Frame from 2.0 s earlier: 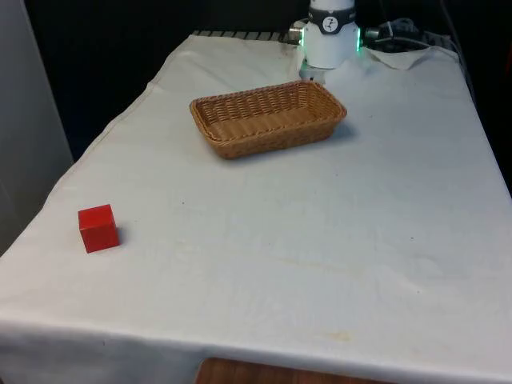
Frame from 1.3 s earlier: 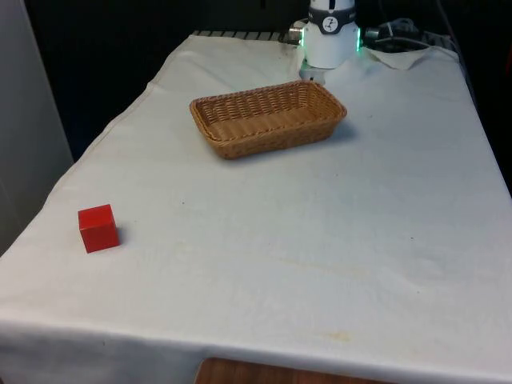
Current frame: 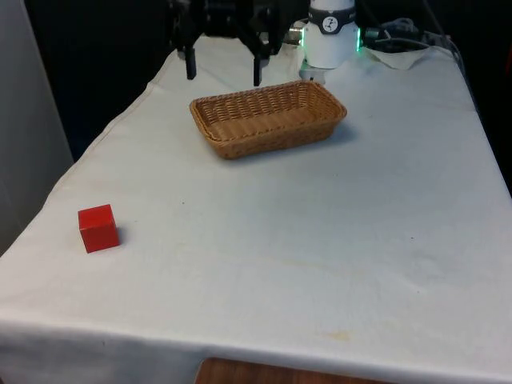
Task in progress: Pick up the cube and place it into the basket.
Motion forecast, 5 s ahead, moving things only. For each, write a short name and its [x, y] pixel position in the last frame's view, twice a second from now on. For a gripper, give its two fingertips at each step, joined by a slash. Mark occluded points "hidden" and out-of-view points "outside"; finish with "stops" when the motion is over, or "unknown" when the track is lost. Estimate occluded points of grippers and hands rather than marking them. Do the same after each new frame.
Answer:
gripper: [191, 77]/[257, 83] [154, 106]/[218, 114] [125, 127]/[187, 136] [106, 150]/[164, 161] [107, 162]/[161, 173] [108, 168]/[158, 182] [106, 175]/[152, 191] [100, 183]/[143, 200] [93, 190]/[133, 209] [86, 202]/[123, 223] [81, 212]/[114, 235]

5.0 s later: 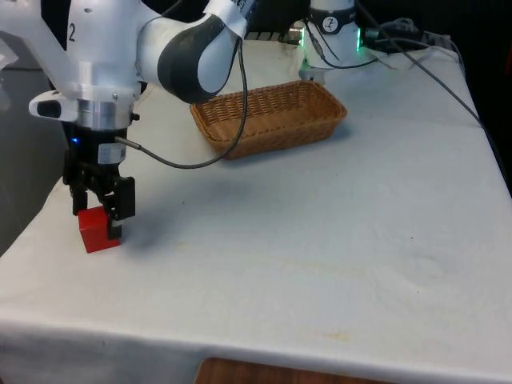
red cube: [98, 229] [98, 229] [102, 234] [97, 230] [94, 202] [90, 174] [97, 155] [109, 137] [125, 125] [143, 113] [159, 103]
gripper: [81, 212]/[114, 235] [85, 214]/[117, 239] [93, 223]/[110, 240] [88, 219]/[105, 236] [86, 193]/[101, 209] [84, 166]/[98, 181] [90, 147]/[104, 161] [102, 129]/[116, 142] [118, 117]/[132, 129] [136, 105]/[151, 117] [150, 94]/[167, 105]

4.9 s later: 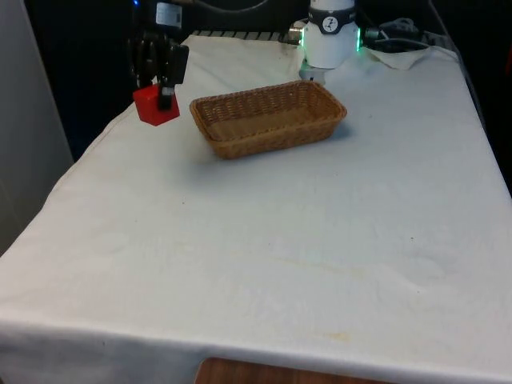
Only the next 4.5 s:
red cube: [156, 105] [170, 96] [189, 92] [213, 92] [236, 96] [253, 103] [267, 109] [269, 114] stops
gripper: [147, 96]/[164, 107] [162, 88]/[179, 98] [180, 84]/[199, 93] [202, 83]/[223, 93] [224, 88]/[246, 97] [242, 95]/[264, 103] [257, 101]/[279, 110] [254, 103]/[285, 111] [250, 101]/[289, 108] [245, 96]/[287, 103]

